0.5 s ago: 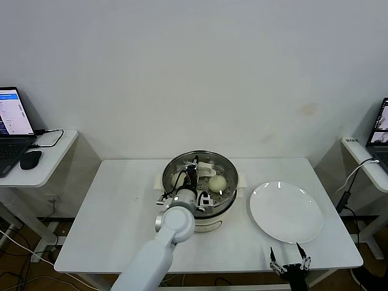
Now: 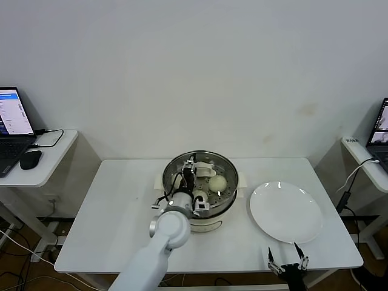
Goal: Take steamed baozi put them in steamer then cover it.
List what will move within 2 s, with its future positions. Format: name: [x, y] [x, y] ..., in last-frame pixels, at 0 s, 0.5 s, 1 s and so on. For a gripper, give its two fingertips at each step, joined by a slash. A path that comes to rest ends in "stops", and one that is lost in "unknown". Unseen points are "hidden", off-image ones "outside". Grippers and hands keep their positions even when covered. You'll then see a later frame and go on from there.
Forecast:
robot's left gripper: [196, 154]/[197, 161] [187, 157]/[195, 175] [137, 181]/[163, 192] [98, 218]/[126, 218] [96, 234]/[123, 232]
robot's right gripper: [297, 245]/[273, 248] [298, 246]/[273, 250] [295, 242]/[270, 247] [294, 244]/[269, 249] [287, 245]/[262, 251]

